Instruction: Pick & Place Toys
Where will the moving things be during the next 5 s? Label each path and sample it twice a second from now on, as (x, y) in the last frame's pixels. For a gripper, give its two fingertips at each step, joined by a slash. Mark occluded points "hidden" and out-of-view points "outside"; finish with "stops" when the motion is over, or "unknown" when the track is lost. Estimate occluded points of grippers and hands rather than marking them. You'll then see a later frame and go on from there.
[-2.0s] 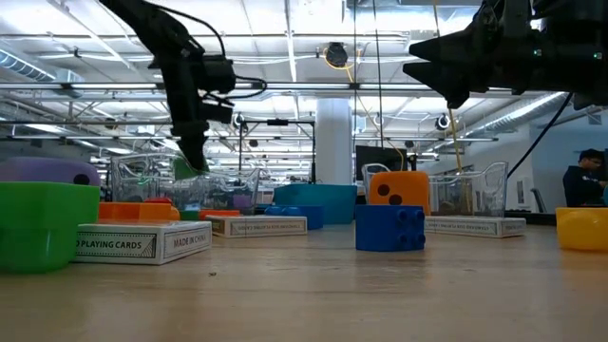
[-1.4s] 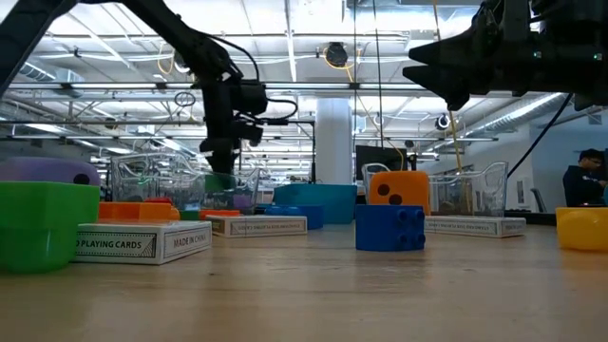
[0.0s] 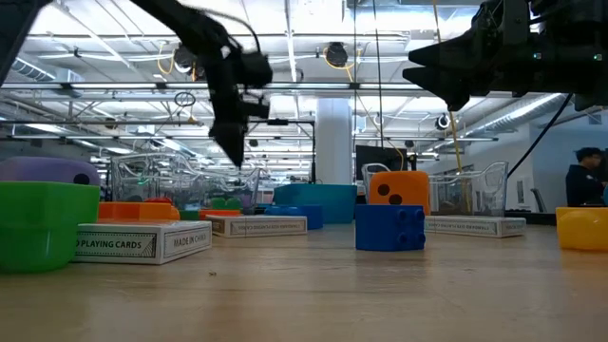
robot's left gripper: (242, 156)/(240, 160) (225, 59)/(227, 54) (219, 61)/(217, 46) (224, 73)/(221, 61) (257, 46)/(259, 42) (262, 54)/(263, 48) (262, 58)/(263, 52) stops
robot's right gripper: (406, 58)/(401, 74) (406, 58)/(401, 74) (406, 54)/(402, 70) (403, 73)/(401, 86) (383, 98)/(389, 109) (397, 134)/(404, 138) (377, 120)/(382, 124) (376, 120)/(382, 124) (387, 129)/(396, 135) (396, 147)/(405, 151) (395, 164)/(407, 170)

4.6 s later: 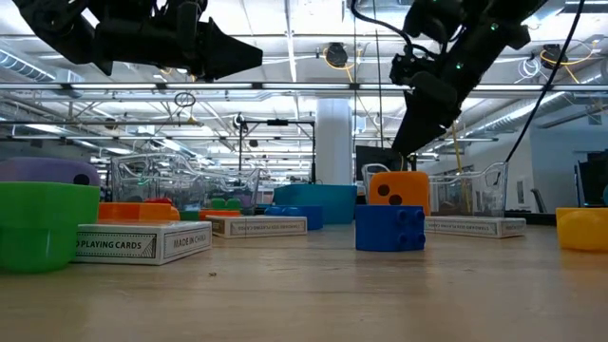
robot's right gripper: (395, 150)/(405, 155) (393, 164)/(405, 172) (397, 175)/(408, 183) (392, 172)/(402, 179) (384, 159)/(393, 168) (393, 167)/(398, 173) (401, 177)/(406, 173) (401, 180)/(406, 178) stops

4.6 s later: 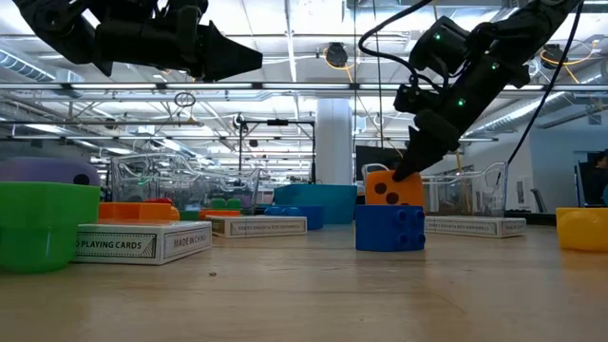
robot's right gripper: (398, 180)/(403, 180) (398, 180)/(404, 181) (399, 172)/(404, 174) (398, 165)/(401, 167) (386, 141)/(391, 149) (387, 143)/(392, 152) (378, 134)/(382, 140) (377, 127)/(380, 139) (382, 148)/(385, 158) (387, 158)/(389, 165) (396, 174)/(399, 178)

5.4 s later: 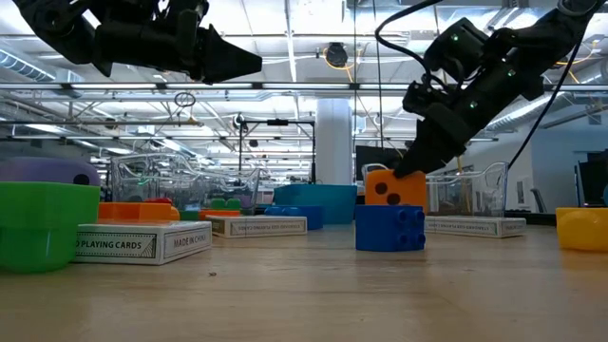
orange foam die: (396, 199) (396, 199) (396, 199) (391, 188) (379, 162) (359, 121) (350, 98) (350, 92) (350, 93) (349, 90) (349, 88)
robot's left gripper: (262, 65)/(262, 60) (262, 65)/(262, 60) (262, 65)/(262, 60) (262, 65)/(262, 60) (262, 66)/(262, 61) (263, 64)/(263, 56) (272, 43)/(270, 30) (316, 71)/(315, 48) (318, 72)/(318, 51) (316, 81)/(316, 61) (317, 76)/(318, 53)
robot's right gripper: (395, 174)/(401, 180) (398, 176)/(403, 182) (398, 176)/(403, 182) (394, 168)/(399, 174) (384, 138)/(390, 149) (365, 91)/(368, 110) (362, 72)/(361, 93) (364, 64)/(359, 85) (365, 66)/(360, 86) (363, 61)/(358, 82) (363, 60)/(358, 81)

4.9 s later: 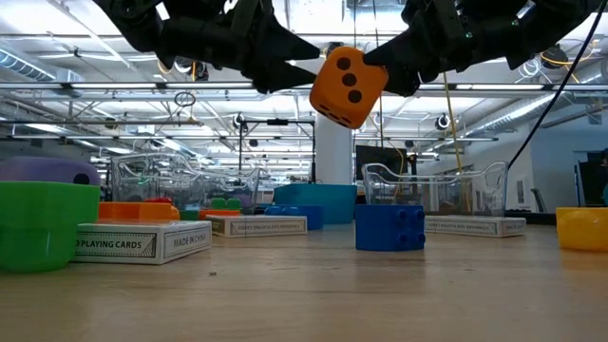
orange foam die: (349, 87) (350, 89) (351, 91) (351, 91) (347, 91) (337, 91) (313, 98) (300, 131) (310, 158) (308, 161) (307, 175)
robot's left gripper: (317, 77)/(318, 54) (327, 80)/(330, 57) (338, 89)/(341, 66) (337, 89)/(341, 70) (339, 86)/(340, 72) (326, 85)/(327, 76) (300, 82)/(305, 81) (298, 123)/(304, 123) (307, 146)/(313, 146) (306, 150)/(312, 150) (305, 164)/(311, 165)
robot's right gripper: (363, 60)/(358, 81) (362, 57)/(357, 79) (363, 60)/(358, 80) (363, 59)/(357, 79) (363, 57)/(357, 80) (378, 19)/(369, 44) (381, 72)/(374, 96) (364, 138)/(366, 153) (364, 144)/(366, 159) (374, 157)/(375, 170) (374, 157)/(376, 170)

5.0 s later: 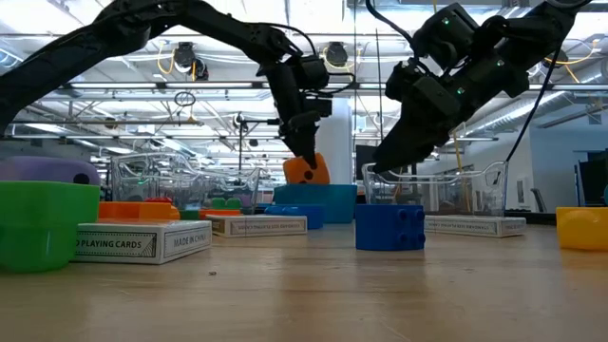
orange foam die: (307, 175) (303, 189) (304, 191) (305, 192) (307, 188) (310, 180) (304, 187) (305, 187) (308, 188) (311, 189) (314, 190)
robot's left gripper: (305, 164)/(311, 165) (303, 179)/(309, 180) (303, 179)/(311, 181) (304, 179)/(311, 181) (302, 178)/(310, 182) (305, 164)/(313, 167) (296, 171)/(302, 174) (301, 173)/(307, 176) (306, 171)/(310, 175) (307, 177)/(313, 182) (309, 176)/(315, 181)
robot's right gripper: (374, 157)/(376, 170) (375, 158)/(376, 171) (375, 158)/(376, 171) (375, 158)/(376, 171) (375, 158)/(376, 171) (375, 159)/(376, 171) (374, 158)/(376, 171) (366, 151)/(369, 162) (350, 123)/(365, 135) (331, 132)/(341, 143) (329, 149)/(334, 154)

